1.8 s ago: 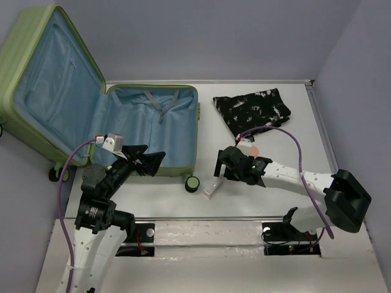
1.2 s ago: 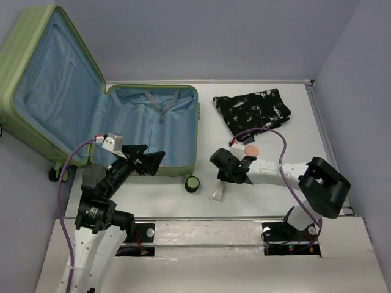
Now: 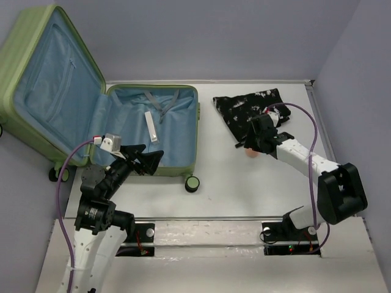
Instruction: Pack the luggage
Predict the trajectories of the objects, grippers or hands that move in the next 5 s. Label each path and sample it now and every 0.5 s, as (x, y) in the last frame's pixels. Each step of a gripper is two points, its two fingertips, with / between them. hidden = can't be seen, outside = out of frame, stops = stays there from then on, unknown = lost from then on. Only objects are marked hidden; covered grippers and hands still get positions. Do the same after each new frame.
round peach makeup puff: (252, 151) (253, 149) (196, 122) hidden hidden hidden hidden hidden (141, 159) hidden (141, 159)
small black tube: (245, 142) (245, 142) (245, 142) (245, 142) (245, 142) (250, 150) (207, 131) hidden hidden hidden (154, 156)
folded black-and-white garment: (251, 112) (251, 112) (251, 112) (251, 112) (251, 112) (251, 112) (251, 112) (251, 112) (251, 114) (251, 139) (250, 151)
robot's left gripper: (145, 145)/(162, 150) (145, 145)/(162, 150) (145, 144)/(162, 150) (146, 144)/(162, 149) (146, 144)/(162, 150) (146, 144)/(163, 150) (144, 144)/(161, 148) (145, 144)/(162, 147) (157, 143)/(172, 146) (205, 140)/(223, 143) (218, 152)/(238, 152)
robot's right gripper: (247, 144)/(260, 148) (252, 150)/(252, 150) (205, 124)/(209, 124) (227, 133)/(241, 136) (238, 141)/(251, 144) (248, 148)/(249, 149) (219, 136)/(220, 136) (218, 118)/(231, 120) (257, 125)/(259, 125) (251, 152)/(251, 152) (256, 165)/(256, 165)

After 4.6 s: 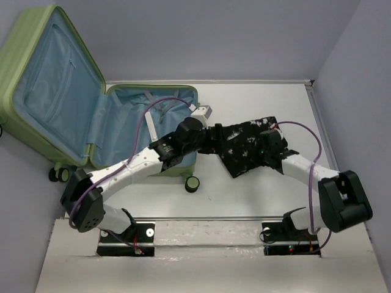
folded black-and-white garment: (250, 145) (249, 153) (250, 152) (251, 151) (245, 140) (244, 139) (246, 127) (216, 101) (147, 131) stops
robot's left gripper: (210, 142)/(229, 144) (217, 156)/(236, 155) (216, 166)/(232, 160) (224, 154)/(224, 153) (216, 136)/(217, 136) (217, 137)/(217, 137) (217, 136)/(218, 136) (188, 89)/(189, 89) (110, 111)/(128, 98) (62, 146)/(78, 127) (50, 161)/(65, 142)
robot's right gripper: (251, 159)/(251, 159) (256, 165)/(256, 165) (258, 164)/(258, 164) (251, 157)/(267, 164) (267, 137)/(283, 147) (254, 137)/(262, 142) (255, 136)/(256, 138) (229, 98)/(231, 99) (162, 123)/(176, 126) (164, 117)/(178, 116) (189, 139)/(203, 134)

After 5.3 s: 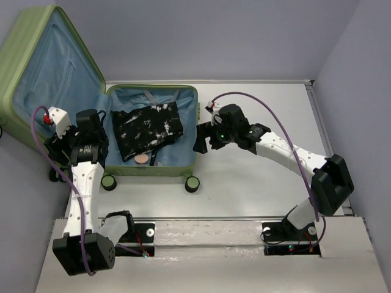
green hard-shell suitcase: (98, 105) (101, 105) (112, 106) (149, 118) (156, 126) (155, 126) (154, 125) (206, 127) (206, 127) (201, 128) (199, 126)
folded black-and-white garment: (147, 130) (148, 129) (151, 129) (157, 128) hidden hidden hidden hidden hidden hidden hidden
robot's left gripper: (48, 156)/(59, 143) (48, 142)/(49, 141) (83, 134)/(84, 133) (152, 141)/(180, 147) (138, 116)/(160, 117) (134, 95)/(162, 90) (92, 97)/(113, 85) (108, 99)/(127, 88) (126, 77)/(142, 67) (149, 111)/(161, 102) (132, 152)/(145, 141)
robot's right gripper: (193, 149)/(208, 143) (191, 148)/(205, 145) (197, 141)/(198, 141) (213, 144)/(229, 145) (241, 131)/(241, 131) (194, 159)/(210, 151) (200, 161)/(211, 157) (271, 126)/(290, 132) (276, 135)/(276, 135) (250, 143)/(250, 143) (226, 98)/(236, 101)

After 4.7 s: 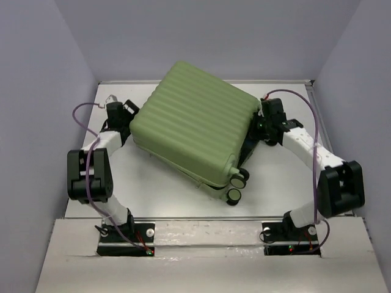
green hard-shell suitcase: (197, 129) (200, 125) (202, 120) (203, 119) (203, 119) (203, 119) (197, 118) (194, 118) (193, 118) (191, 119) (190, 119)
robot's left gripper: (137, 126)/(148, 114) (156, 167)/(171, 161) (158, 160)/(174, 154) (142, 140)/(161, 133) (125, 88)/(138, 77) (146, 115)/(157, 103) (135, 134)/(146, 120) (135, 107)/(144, 104) (194, 178)/(197, 178) (197, 170)/(204, 171) (191, 163)/(198, 163)
robot's right gripper: (244, 134)/(244, 134) (212, 74)/(225, 78) (241, 106)/(241, 106) (247, 153)/(247, 153) (253, 144)/(253, 144) (247, 139)/(247, 139) (244, 119)/(250, 121) (249, 143)/(249, 143) (230, 149)/(230, 149) (236, 159)/(240, 158) (229, 154)/(233, 150)

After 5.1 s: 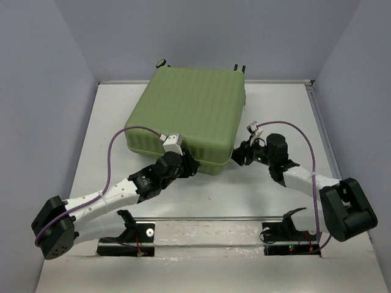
robot's left gripper: (191, 163)/(198, 163) (194, 163)/(200, 163) (196, 162)/(202, 162) (197, 157)/(204, 157) (200, 157)/(207, 157) (139, 109)/(160, 104) (126, 117)/(144, 109) (135, 114)/(151, 110) (133, 123)/(151, 119) (128, 128)/(147, 123) (135, 126)/(153, 121)
robot's right gripper: (228, 154)/(232, 151) (227, 152)/(230, 149) (230, 151)/(230, 151) (228, 168)/(228, 168) (212, 170)/(212, 170) (208, 166)/(208, 166) (206, 167)/(206, 167) (175, 159)/(175, 159) (145, 158)/(145, 158) (164, 185)/(181, 172) (238, 112)/(257, 116)

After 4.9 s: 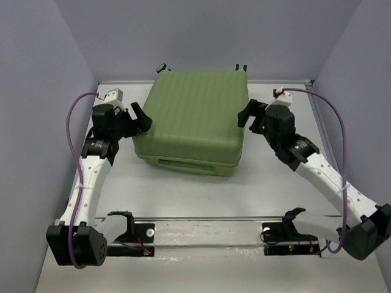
green hard-shell suitcase: (192, 121) (202, 117) (202, 119) (202, 120) (202, 120) (202, 120) (202, 120) (201, 119) (202, 120) stops
robot's left gripper: (133, 125)/(151, 120) (145, 130)/(162, 126) (181, 156)/(199, 157) (131, 76)/(152, 68) (121, 117)/(131, 103) (127, 108)/(135, 94) (141, 109)/(144, 98) (137, 101)/(141, 89) (134, 91)/(139, 80) (130, 107)/(136, 96) (124, 108)/(134, 94)
robot's right gripper: (236, 114)/(256, 119) (225, 101)/(242, 103) (219, 81)/(234, 81) (221, 66)/(235, 63) (225, 143)/(234, 135) (224, 156)/(234, 146) (224, 160)/(233, 151) (224, 160)/(234, 151) (227, 160)/(236, 155) (226, 174)/(228, 173) (216, 179)/(221, 175)

